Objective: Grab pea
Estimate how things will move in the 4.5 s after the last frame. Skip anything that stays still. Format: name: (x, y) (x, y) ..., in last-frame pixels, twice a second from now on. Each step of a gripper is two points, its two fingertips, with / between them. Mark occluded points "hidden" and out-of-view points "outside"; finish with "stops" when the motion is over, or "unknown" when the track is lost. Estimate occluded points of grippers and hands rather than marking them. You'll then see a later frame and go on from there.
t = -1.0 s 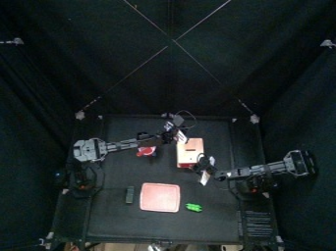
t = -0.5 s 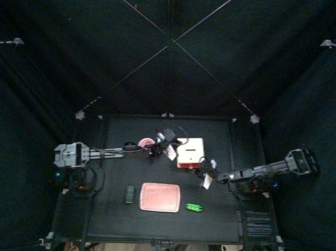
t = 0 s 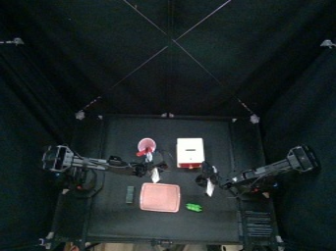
robot's left gripper: (169, 165)/(170, 169) (159, 181)/(159, 185) (153, 191)/(151, 196) (149, 183)/(148, 188) stops
robot's right gripper: (193, 184)/(194, 180) (196, 184)/(197, 181) (198, 184)/(200, 181) (202, 188)/(204, 185) (200, 198)/(205, 190) (196, 204)/(200, 192) (194, 210)/(198, 198) (194, 215)/(196, 203) stops

